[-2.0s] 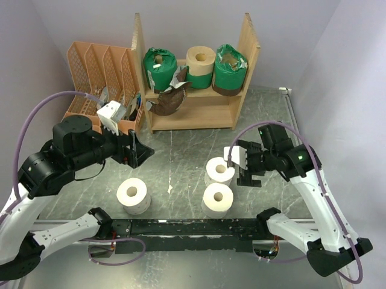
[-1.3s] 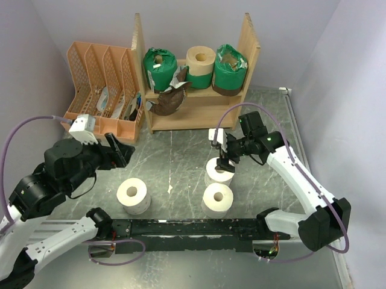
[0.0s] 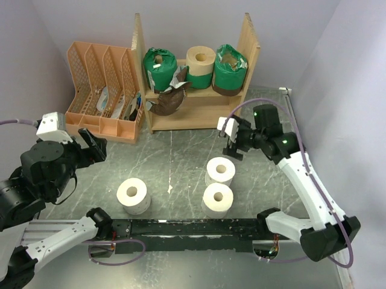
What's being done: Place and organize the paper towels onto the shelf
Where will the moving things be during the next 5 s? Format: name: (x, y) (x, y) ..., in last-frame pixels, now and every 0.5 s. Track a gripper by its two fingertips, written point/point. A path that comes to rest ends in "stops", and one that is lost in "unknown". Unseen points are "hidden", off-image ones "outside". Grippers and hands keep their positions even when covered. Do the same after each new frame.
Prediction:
white dotted paper roll: (220, 173) (220, 173) (220, 173) (220, 173) (220, 173) (219, 173) (217, 166) (216, 143) (221, 117) (219, 113) (218, 111)
robot's left gripper: (81, 144)/(106, 139) (86, 145)/(111, 140) (89, 148)/(114, 144) (90, 150)/(114, 146) stops
robot's right gripper: (224, 151)/(229, 130) (240, 183)/(235, 162) (237, 184)/(229, 164) (230, 185)/(221, 168) (227, 181)/(220, 167) (225, 183)/(220, 173) (224, 179)/(221, 174) (220, 152)/(218, 146) (223, 124)/(222, 118) (219, 120)/(219, 114) (221, 124)/(220, 104)

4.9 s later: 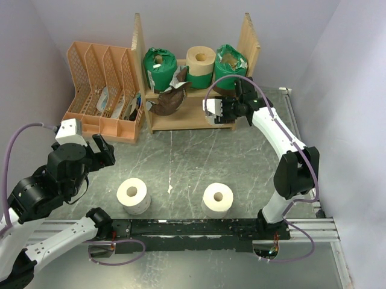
robot's right gripper: (220, 118)/(220, 106) (222, 123)/(221, 101) (233, 138)/(230, 112) (226, 190)/(216, 164) (237, 214)/(221, 195) (233, 209)/(219, 194) (231, 208)/(219, 194) (231, 211)/(220, 198) (229, 210)/(220, 200) (227, 209)/(221, 202) (224, 205)/(219, 199)

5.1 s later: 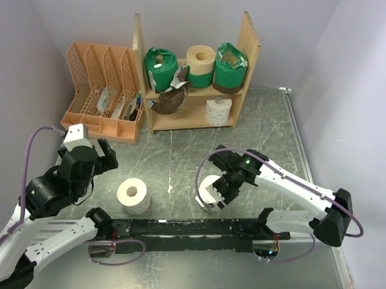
plain white paper roll: (212, 193) (198, 159) (193, 126) (191, 117) (192, 113) stops
robot's left gripper: (90, 157)/(114, 152) (93, 152)/(118, 147) (96, 148)/(120, 144) (93, 149)/(118, 145) (91, 149)/(116, 145) (91, 149)/(115, 145) (91, 149)/(115, 145) (91, 149)/(116, 145) (114, 140)/(137, 145) (124, 170)/(146, 176) (125, 189)/(144, 196)
robot's right gripper: (222, 201)/(216, 195) (205, 170)/(201, 164) (198, 136)/(196, 130) (193, 126)/(190, 120) (196, 121)/(194, 115) (197, 119)/(195, 113) (197, 118)/(194, 108) (200, 128)/(192, 106) (201, 170)/(185, 150) (225, 154)/(216, 129) (236, 169)/(228, 144)

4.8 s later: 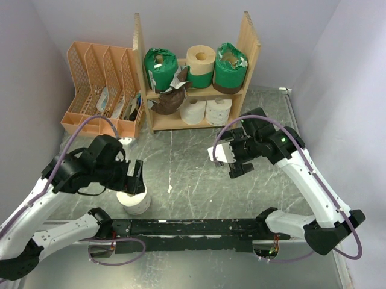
white dotted paper roll: (134, 196) (134, 196) (134, 196) (134, 196) (134, 198) (135, 199) (140, 195) (154, 182) (166, 164) (171, 144) (168, 127)
robot's left gripper: (125, 185)/(144, 190) (127, 191)/(147, 198) (131, 190)/(151, 196) (133, 194)/(153, 200) (136, 196)/(152, 202) (139, 198)/(150, 202) (143, 198)/(148, 199) (162, 181)/(166, 184) (171, 165)/(175, 168) (174, 146)/(176, 150) (170, 126)/(173, 129)
robot's right gripper: (234, 166)/(226, 141) (235, 167)/(229, 142) (236, 168)/(230, 143) (236, 166)/(231, 141) (236, 166)/(231, 141) (236, 165)/(231, 141) (237, 164)/(232, 140) (241, 160)/(238, 136) (247, 158)/(246, 133) (251, 157)/(251, 132) (251, 156)/(253, 131)

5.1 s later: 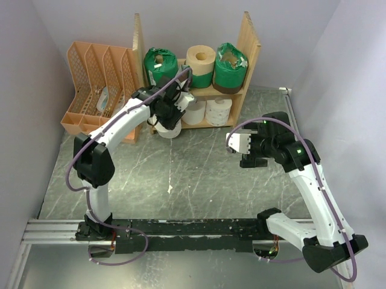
white dotted paper roll: (168, 124) (169, 119) (166, 119) (165, 134) (168, 137) stops
robot's left gripper: (171, 126)/(174, 129) (172, 119)/(175, 123) (165, 110)/(174, 121) (161, 98)/(172, 109) (158, 107)/(174, 122) (141, 116)/(160, 130) (142, 130)/(161, 144) (162, 156)/(172, 174) (170, 162)/(183, 173) (173, 157)/(188, 165) (171, 149)/(187, 155)
robot's right gripper: (252, 156)/(254, 130) (253, 155)/(256, 130) (253, 156)/(256, 130) (252, 156)/(255, 131) (252, 158)/(254, 133) (249, 164)/(248, 139) (248, 166)/(245, 141) (250, 161)/(249, 136) (250, 161)/(250, 136) stops

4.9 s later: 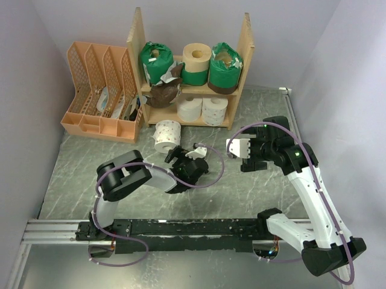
robot's left gripper: (170, 150)/(186, 156) (169, 145)/(185, 151) (171, 146)/(184, 151) (171, 146)/(181, 151) (169, 139)/(181, 145) (169, 150)/(182, 156) (171, 148)/(184, 154) (168, 145)/(182, 149) (169, 144)/(180, 148) (170, 144)/(178, 147) (171, 144)/(177, 147)
robot's right gripper: (251, 159)/(252, 134) (251, 158)/(252, 134) (251, 156)/(252, 131) (252, 155)/(253, 130) (251, 154)/(253, 129) (252, 156)/(254, 131) (254, 153)/(256, 128) (253, 150)/(255, 125) stops

